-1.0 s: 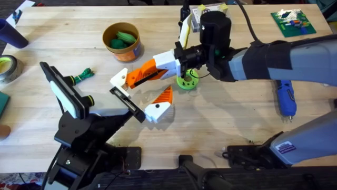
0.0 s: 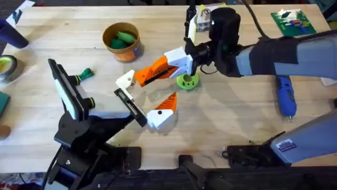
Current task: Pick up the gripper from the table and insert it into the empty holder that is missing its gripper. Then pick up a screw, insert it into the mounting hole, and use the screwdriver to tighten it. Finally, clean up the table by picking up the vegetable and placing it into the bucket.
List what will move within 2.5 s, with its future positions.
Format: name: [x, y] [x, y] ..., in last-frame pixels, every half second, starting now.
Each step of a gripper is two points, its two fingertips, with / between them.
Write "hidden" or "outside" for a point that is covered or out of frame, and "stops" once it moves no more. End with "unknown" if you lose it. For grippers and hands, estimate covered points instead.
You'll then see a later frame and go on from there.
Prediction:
orange gripper finger: [144, 74] [144, 84] [142, 82] [140, 81] stops
right gripper: [140, 83]/[142, 87] [138, 94]/[141, 97] [134, 93]/[137, 96] [130, 91]/[132, 94] stops

